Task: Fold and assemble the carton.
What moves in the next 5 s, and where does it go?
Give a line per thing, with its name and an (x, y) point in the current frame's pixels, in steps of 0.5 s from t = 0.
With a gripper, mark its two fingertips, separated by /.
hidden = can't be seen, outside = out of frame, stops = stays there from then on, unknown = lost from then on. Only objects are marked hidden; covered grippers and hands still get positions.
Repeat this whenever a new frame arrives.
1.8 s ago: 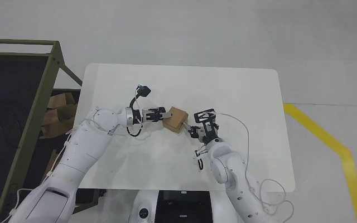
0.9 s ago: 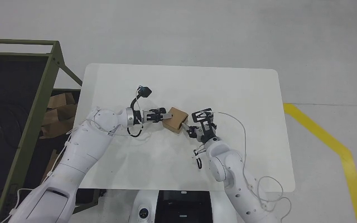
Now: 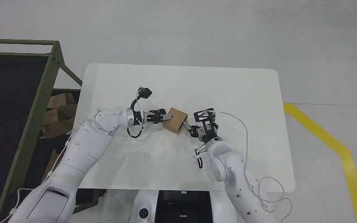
robot's left gripper: (166, 115)/(172, 117) (166, 115)/(172, 117) (166, 115)/(172, 116) (166, 115)/(172, 116) (166, 115)/(172, 116) (164, 112)/(171, 114) (159, 110)/(170, 115) (157, 109)/(168, 115) (156, 107)/(167, 114) (155, 110)/(171, 122) (154, 115)/(177, 130)
robot's right gripper: (181, 124)/(211, 115) (180, 123)/(210, 114) (180, 123)/(209, 115) (177, 125)/(206, 115) (177, 126)/(205, 115) (178, 124)/(207, 114) (178, 125)/(206, 115) (178, 126)/(206, 115) (176, 124)/(204, 113) (187, 120)/(216, 112) (187, 119)/(215, 110)

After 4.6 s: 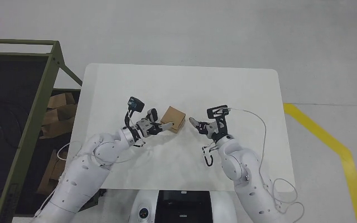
small brown cardboard carton: (173, 119) (173, 119) (173, 119) (173, 119) (173, 119) (174, 119) (175, 118) (176, 116) (175, 112) (174, 106) (176, 104)
robot's left gripper: (156, 112)/(173, 125) (154, 115)/(177, 130) (152, 116)/(177, 130) (154, 117)/(180, 132) (156, 116)/(182, 130) (158, 115)/(185, 129) (159, 114)/(185, 128) (165, 114)/(183, 123) (163, 110)/(181, 120) (162, 102)/(179, 112) (163, 97)/(179, 109)
robot's right gripper: (188, 120)/(216, 112) (187, 119)/(215, 110) (194, 119)/(222, 113) (195, 120)/(223, 113) (195, 120)/(222, 114) (195, 120)/(223, 113) (194, 119)/(222, 112) (194, 119)/(222, 112) (196, 119)/(224, 112) (211, 118)/(238, 116) (216, 121)/(243, 120)

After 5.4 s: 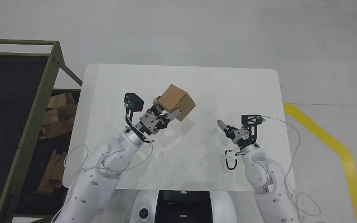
small brown cardboard carton: (177, 103) (185, 105) (182, 107) (184, 107) (193, 108) (197, 109) (194, 109) (189, 107) (179, 98) (176, 105) (174, 112)
robot's left gripper: (165, 99)/(180, 110) (178, 100)/(183, 110) (177, 102)/(171, 110) (175, 99)/(178, 118) (179, 96)/(195, 124) (182, 97)/(202, 127) (181, 99)/(200, 127) (177, 98)/(187, 126) (166, 91)/(182, 111) (164, 102)/(179, 121) (162, 104)/(178, 121)

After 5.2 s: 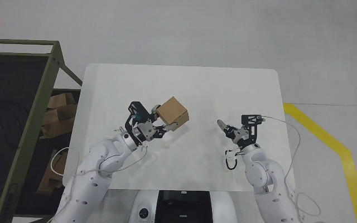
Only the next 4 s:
small brown cardboard carton: (173, 114) (174, 124) (175, 127) stops
robot's left gripper: (162, 108)/(177, 124) (165, 118)/(178, 134) (166, 121)/(178, 137) (160, 118)/(178, 142) (157, 117)/(176, 142) (151, 114)/(173, 133) (151, 114)/(173, 134) (148, 111)/(172, 131) (125, 108)/(154, 121)

